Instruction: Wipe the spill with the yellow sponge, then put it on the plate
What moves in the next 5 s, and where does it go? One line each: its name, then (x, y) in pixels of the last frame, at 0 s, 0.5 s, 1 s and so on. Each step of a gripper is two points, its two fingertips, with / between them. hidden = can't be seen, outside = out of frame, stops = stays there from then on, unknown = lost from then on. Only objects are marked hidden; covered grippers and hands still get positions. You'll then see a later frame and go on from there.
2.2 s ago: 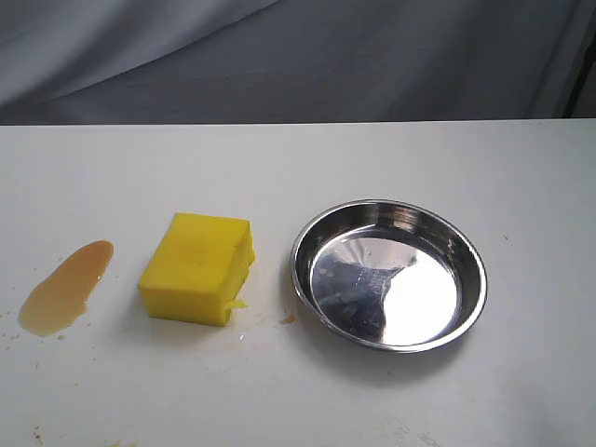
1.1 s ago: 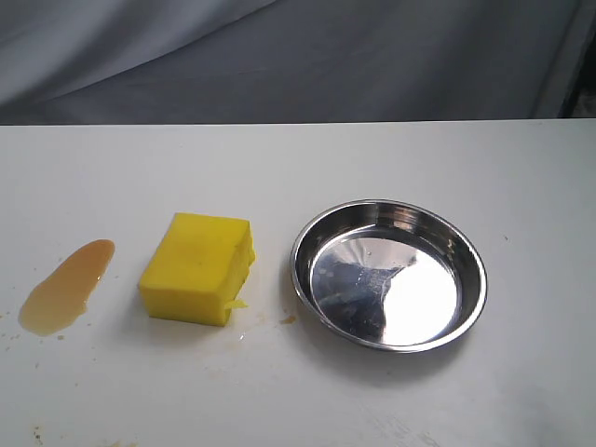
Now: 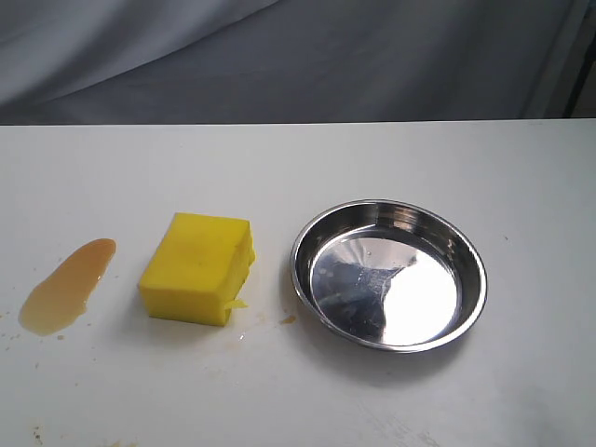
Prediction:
robot's left gripper: outside outside outside (131, 28)/(131, 28) (132, 20)/(132, 20) (159, 29)/(159, 29) (214, 76)/(214, 76) (220, 80)/(220, 80) (203, 85)/(203, 85) (205, 102)/(205, 102) (138, 172)/(138, 172)

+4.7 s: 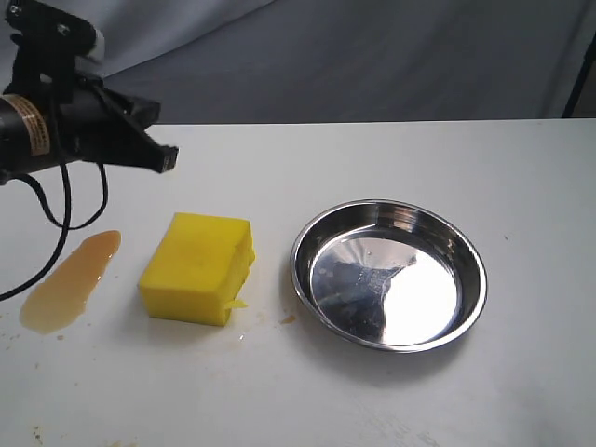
yellow sponge: (197, 269) (197, 269) (197, 269) (197, 269) (197, 269) (205, 273) (206, 273) (245, 309) (274, 338) (266, 345) (255, 355)
round steel plate: (388, 275) (388, 275) (388, 275) (388, 275) (388, 275) (388, 275) (388, 275) (407, 277) (422, 278) stops
robot's left gripper: (164, 110)/(164, 110) (123, 182)/(124, 183) (175, 240)/(175, 240) (172, 229)/(206, 243) (176, 222)/(229, 244) (187, 233)/(224, 250) (201, 253)/(212, 258) (223, 277)/(225, 278) (289, 327)/(291, 328) (228, 313)/(230, 314) (222, 325)/(224, 326)

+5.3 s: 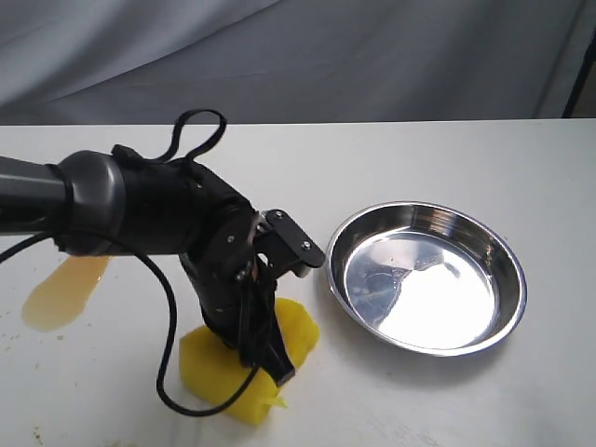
yellow sponge: (248, 360) (278, 399) (254, 419) (174, 438) (83, 438) (82, 419) (80, 377) (58, 316) (57, 264) (51, 252) (30, 264)
robot's left gripper: (253, 352)/(255, 354) (289, 403)/(290, 405) (272, 430)/(274, 432) outside (77, 440)/(78, 442) (60, 406)/(62, 408) (81, 368)/(83, 369) (54, 295)/(56, 295) (70, 257)/(72, 257) (38, 223)/(40, 223) (34, 252)/(36, 252)

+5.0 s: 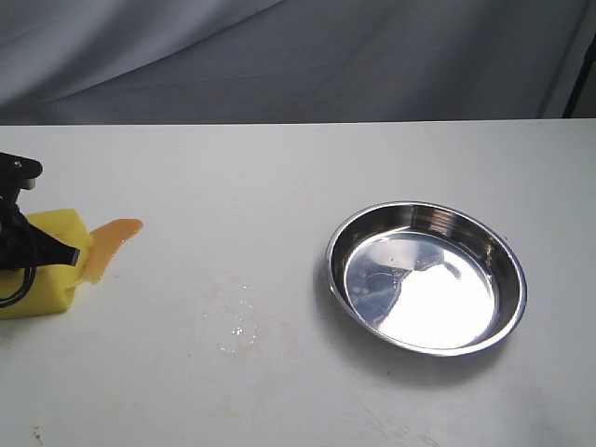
yellow sponge: (30, 264) (59, 260) (74, 246) (90, 232) (98, 232) (103, 242) (84, 230) (84, 218) (101, 219) (128, 224) (126, 227)
robot's left gripper: (34, 252)/(36, 252) (74, 252)/(76, 252) (107, 256)/(109, 256) (93, 233)/(94, 234) (121, 239)/(123, 240) (126, 248)/(127, 248) (65, 210)/(67, 211) (83, 188)/(85, 189) (105, 211)/(107, 211) (146, 221)/(147, 222) (165, 225)/(166, 226)

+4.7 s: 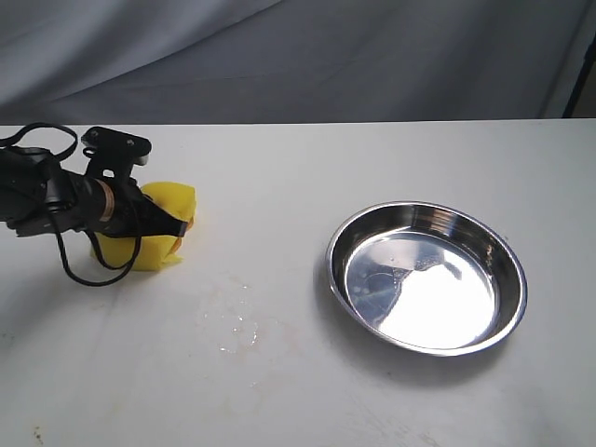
yellow sponge: (143, 226) (114, 227) (85, 228) (68, 231) (69, 236) (71, 241) (83, 236) (128, 230) (114, 228) (51, 228) (18, 253)
robot's left gripper: (160, 225)/(161, 225) (162, 228)/(164, 229) (137, 219)/(139, 220) (42, 213)/(43, 214) (42, 241)/(43, 242) (77, 241)/(78, 241) (102, 222)/(103, 222) (140, 217)/(141, 217) (176, 217)/(177, 217) (78, 195)/(80, 195) (4, 241)/(6, 241)

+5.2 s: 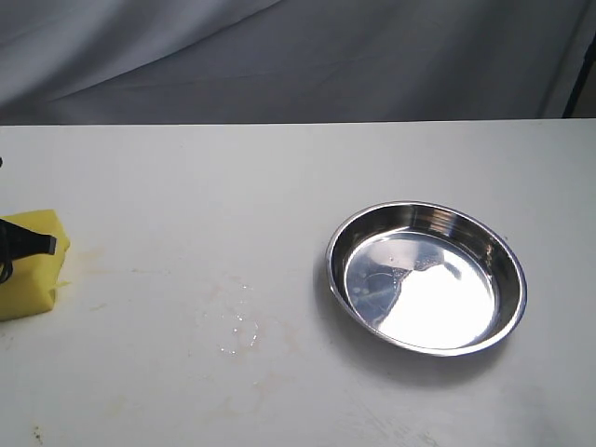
yellow sponge: (13, 266) (64, 269) (114, 275) (153, 274) (111, 231) (64, 227) (36, 274) (95, 277) (144, 267) (161, 242) (174, 212)
robot's left gripper: (14, 249)/(16, 249) (103, 258)/(105, 259) (164, 267)/(165, 268) (174, 267)/(176, 267) (172, 238)/(174, 239) (27, 192)/(29, 192) (39, 264)/(41, 264) (127, 266)/(128, 266) (163, 270)/(164, 271) (170, 239)/(171, 240) (174, 189)/(176, 190)

